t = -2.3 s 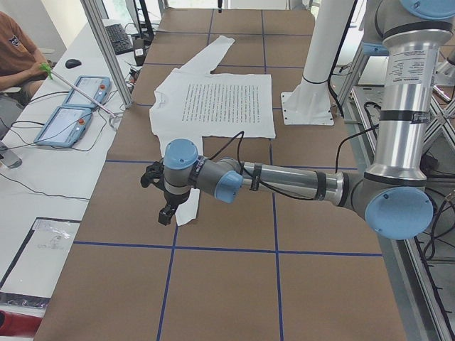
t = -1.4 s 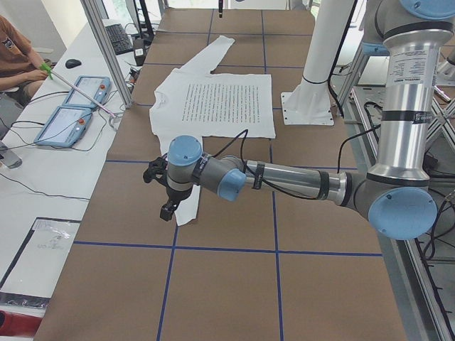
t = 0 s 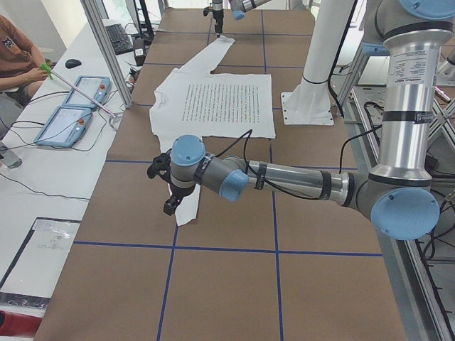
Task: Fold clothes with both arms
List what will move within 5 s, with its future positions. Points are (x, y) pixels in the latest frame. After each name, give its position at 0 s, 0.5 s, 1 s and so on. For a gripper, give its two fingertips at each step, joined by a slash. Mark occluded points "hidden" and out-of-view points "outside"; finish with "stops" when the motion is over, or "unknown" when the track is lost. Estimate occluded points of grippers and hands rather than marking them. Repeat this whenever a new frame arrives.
robot's left gripper: (172, 211)/(187, 192) (172, 210)/(186, 191) (171, 210)/(186, 191) (171, 208)/(186, 189) (171, 201)/(186, 182) (170, 199)/(186, 181) (171, 200)/(187, 181) (171, 201)/(187, 183) (171, 203)/(187, 184) (171, 204)/(186, 185) (173, 206)/(186, 186)
robot's right gripper: (219, 38)/(221, 33) (221, 38)/(222, 36) (220, 37)/(220, 37) (214, 37)/(214, 37) (201, 54)/(201, 54) (184, 78)/(184, 77) (194, 108)/(194, 108) (199, 116)/(199, 116) (197, 118)/(199, 118) (192, 117)/(199, 115) (187, 98)/(197, 96)

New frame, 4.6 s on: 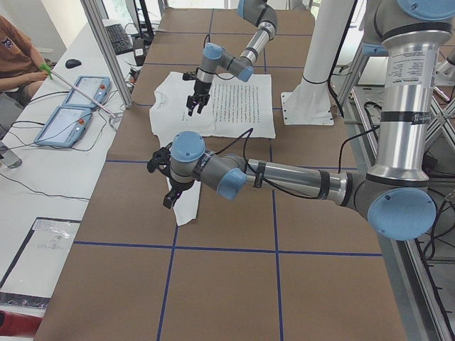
robot's left gripper: (172, 204)/(186, 185) (173, 207)/(186, 187) (173, 212)/(183, 192) (176, 222)/(183, 203) (183, 227)/(188, 210) (187, 225)/(189, 216) (188, 223)/(191, 214) (188, 222)/(190, 214) (189, 217)/(189, 217) (189, 212)/(189, 212) (186, 214)/(188, 210)
robot's right gripper: (189, 114)/(198, 112) (186, 90)/(196, 88) (190, 58)/(197, 55) (196, 42)/(201, 39) (198, 40)/(202, 37) (198, 39)/(203, 36) (198, 37)/(203, 34) (201, 36)/(205, 32) stops

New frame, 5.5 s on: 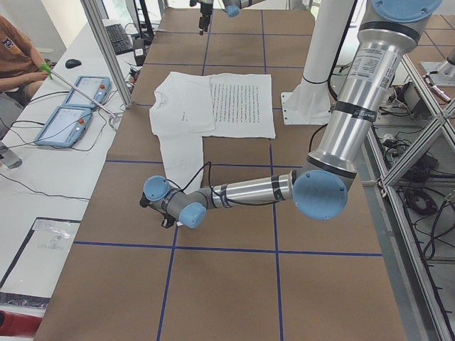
white long-sleeved printed shirt: (205, 118) (205, 118) (205, 118) (205, 118) (205, 118) (205, 118) (205, 117) (205, 117) (207, 113) (209, 110) (210, 107)
robot's left gripper: (177, 220)/(179, 216) (172, 223)/(176, 216) (173, 224)/(178, 215) (175, 226)/(179, 217) (176, 224)/(180, 217) (179, 222)/(180, 220) (182, 211)/(182, 211) (184, 182)/(185, 182) (191, 134)/(191, 133) (203, 94)/(203, 94) (205, 72)/(205, 72)
robot's right gripper: (202, 35)/(206, 32) (202, 35)/(206, 32) (201, 35)/(206, 32) (202, 35)/(206, 32) (202, 35)/(206, 32) (202, 35)/(207, 32) (202, 35)/(207, 32) (202, 33)/(207, 30) (200, 27)/(204, 23) (201, 21)/(205, 17) (202, 18)/(205, 14)

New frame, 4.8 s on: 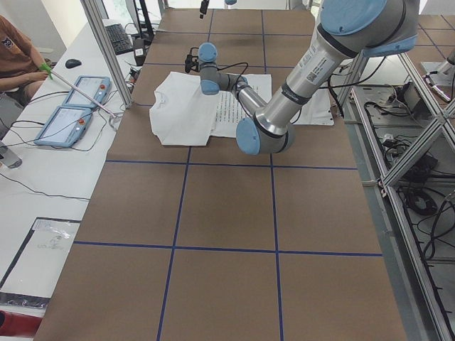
robot's left gripper: (206, 80)/(206, 80) (202, 69)/(202, 69) (203, 67)/(203, 67) (207, 64)/(208, 64) (208, 63)/(208, 60) (209, 60)/(210, 47) (213, 64)/(215, 52) (220, 72)/(222, 59) (222, 78)/(225, 65) stops
robot's right gripper: (202, 19)/(205, 15) (202, 17)/(205, 13) (203, 17)/(206, 13) (203, 17)/(206, 13) (204, 17)/(207, 13) (205, 19)/(209, 16) (211, 34)/(218, 33) (233, 49)/(242, 49) (250, 63)/(259, 62) (260, 70)/(269, 68) (264, 73)/(273, 70)

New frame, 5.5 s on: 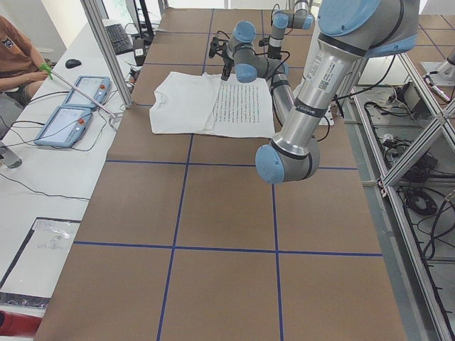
robot's left gripper: (222, 79)/(226, 65) (222, 80)/(226, 66) (223, 81)/(226, 68) (223, 83)/(226, 69) (223, 83)/(226, 69) (223, 83)/(226, 69) (223, 91)/(226, 77) (238, 120)/(238, 108) (263, 130)/(259, 119) (275, 136)/(271, 127) (276, 138)/(273, 131)

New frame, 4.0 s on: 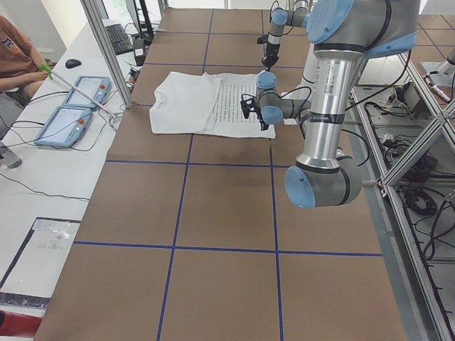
white long-sleeved printed shirt: (211, 104) (211, 104) (211, 104) (211, 104) (211, 104) (214, 104) (216, 103) (215, 103) (210, 103) (205, 104) (201, 105)
robot's left gripper: (261, 130)/(258, 119) (274, 136)/(271, 127) (276, 138)/(273, 130) (276, 140)/(274, 134) (275, 136)/(275, 136) (273, 133)/(273, 133) (278, 124)/(278, 124) (288, 116)/(288, 116) (267, 107)/(267, 107) (228, 102)/(228, 102) (202, 112)/(202, 112)
robot's right gripper: (267, 73)/(267, 73) (267, 73)/(267, 73) (267, 73)/(267, 73) (267, 73)/(267, 73) (267, 73)/(267, 73) (267, 72)/(267, 72) (272, 70)/(272, 70) (277, 67)/(277, 67) (260, 59)/(261, 59) (233, 56)/(233, 56) (209, 58)/(209, 58)

